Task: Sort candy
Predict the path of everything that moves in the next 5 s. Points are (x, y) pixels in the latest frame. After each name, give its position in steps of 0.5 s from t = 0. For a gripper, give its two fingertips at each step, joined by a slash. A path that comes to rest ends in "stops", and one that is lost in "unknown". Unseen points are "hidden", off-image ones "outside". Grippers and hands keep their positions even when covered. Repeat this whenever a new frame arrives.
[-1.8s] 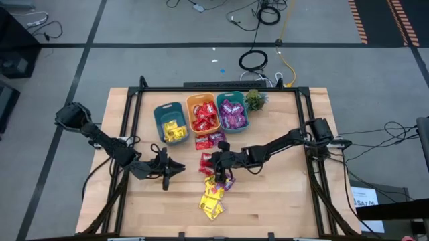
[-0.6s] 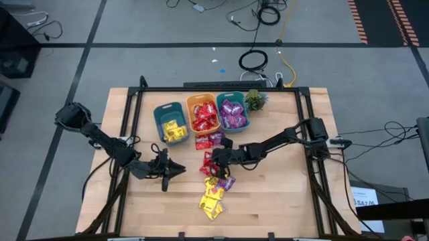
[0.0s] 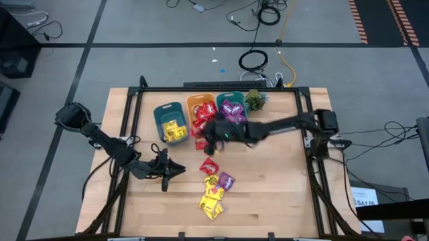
red candy packet: (198, 132) (200, 114) stops
red candy packet: (209, 167) (209, 167) (209, 167) (209, 167) (208, 167) (204, 156) (198, 128) (200, 114) stops
robot's right gripper: (198, 134)/(198, 133) (199, 112)/(202, 107) (205, 139)/(207, 131) (209, 164)/(210, 157) (208, 169)/(209, 163) (207, 163)/(207, 161) (202, 129)/(202, 128) (202, 109)/(206, 102) (210, 131)/(215, 118) (213, 175)/(214, 160) (211, 183)/(211, 173)

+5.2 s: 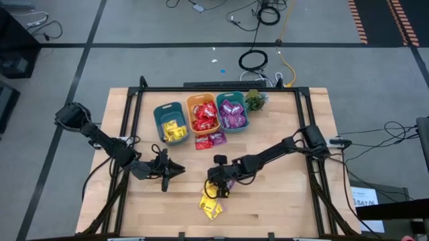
yellow candy packet: (212, 185) (198, 156) (171, 121) stops
purple candy packet: (229, 182) (234, 176) stops
robot's left gripper: (185, 169)/(186, 171) (181, 173)/(181, 176) (181, 175)/(180, 178) (180, 176)/(180, 179) (181, 175)/(181, 178) (183, 173)/(183, 177) (184, 174)/(184, 177) (186, 164)/(187, 173) (197, 163)/(198, 172) (213, 177)/(213, 186) (219, 188)/(218, 195)
robot's right gripper: (212, 180)/(212, 179) (200, 154)/(200, 154) (172, 116)/(173, 115) (164, 113)/(167, 108) (189, 130)/(190, 123) (223, 133)/(225, 128) (245, 148)/(246, 144) (247, 154)/(248, 150) (250, 157)/(251, 152) stops

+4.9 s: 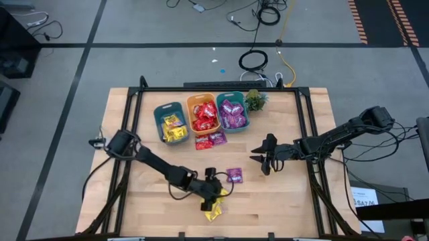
yellow candy packet: (219, 194) (208, 179) (177, 121) (175, 121) (172, 120) stops
yellow candy packet: (209, 204) (208, 203) (208, 202) (208, 202) (208, 202) (208, 203) (209, 204) (209, 205) (199, 181) (189, 157) (178, 133)
robot's left gripper: (220, 187)/(219, 196) (217, 180)/(217, 181) (179, 123)/(180, 124) (169, 110)/(173, 113) (176, 121)/(179, 124) (188, 154)/(189, 160) (210, 185)/(211, 192) (210, 203)/(211, 209) (212, 201)/(212, 201) (202, 176)/(202, 176) (183, 136)/(183, 136)

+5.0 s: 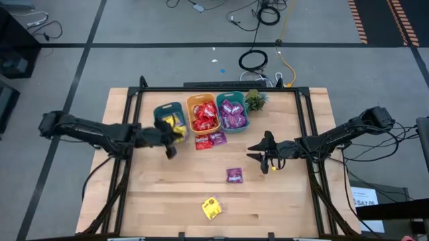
yellow candy packet: (178, 133) (177, 129) (176, 124) (174, 119) stops
yellow candy packet: (212, 208) (212, 208) (212, 208) (212, 208) (212, 208) (212, 208) (215, 209) (209, 187) (192, 156) (177, 135) (168, 123)
robot's left gripper: (183, 136)/(183, 136) (169, 111)/(170, 111) (168, 110)/(171, 112) (181, 132)/(184, 134) (200, 165)/(202, 168) (211, 195)/(210, 200) (213, 199)/(213, 200) (211, 182)/(211, 182) (193, 152)/(193, 152) (163, 119)/(163, 119) (160, 112)/(164, 114)

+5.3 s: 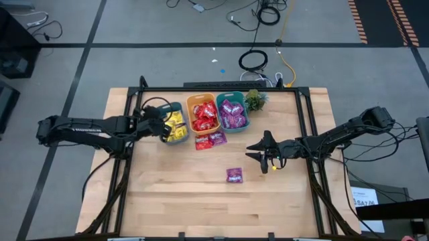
purple candy packet: (235, 175) (235, 175) (235, 175) (234, 176) (228, 178) (221, 178) (221, 176) (218, 177) (214, 175) (218, 160) (223, 137)
robot's left gripper: (160, 114)/(165, 116) (162, 116)/(166, 118) (169, 128)/(172, 131) (178, 141)/(180, 145) (179, 143)/(181, 147) (179, 146)/(181, 150) (179, 146)/(181, 150) (179, 146)/(181, 150) (179, 146)/(182, 151) (180, 151)/(181, 156) (180, 151)/(181, 156)
robot's right gripper: (245, 153)/(246, 148) (244, 150)/(245, 145) (243, 146)/(247, 137) (242, 165)/(244, 156) (224, 174)/(226, 165) (222, 170)/(225, 161) (221, 169)/(224, 159) (219, 175)/(221, 165) (214, 177)/(214, 175) (219, 154)/(219, 154) (233, 107)/(233, 107)

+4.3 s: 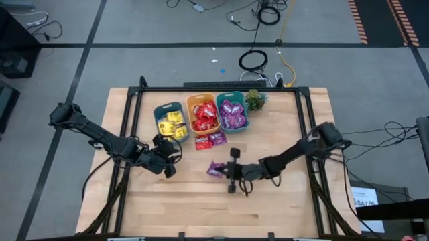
purple candy packet: (216, 169) (221, 146) (226, 123) (230, 109) stops
red candy packet: (204, 142) (204, 142) (204, 142) (204, 142) (204, 142) (204, 142) (204, 142) (208, 153) (210, 164) (209, 168) (210, 169)
purple candy packet: (217, 138) (217, 138) (217, 138) (217, 138) (217, 138) (217, 138) (217, 138) (220, 146) hidden hidden (218, 157)
robot's right gripper: (214, 169)/(214, 169) (229, 125)/(229, 125) (238, 95)/(239, 94) (226, 105)/(233, 97) (221, 146)/(223, 132) (218, 155)/(221, 143) (208, 147)/(214, 136) (216, 149)/(217, 147) (216, 158)/(216, 158) (216, 160)/(217, 157) (216, 161)/(219, 154)

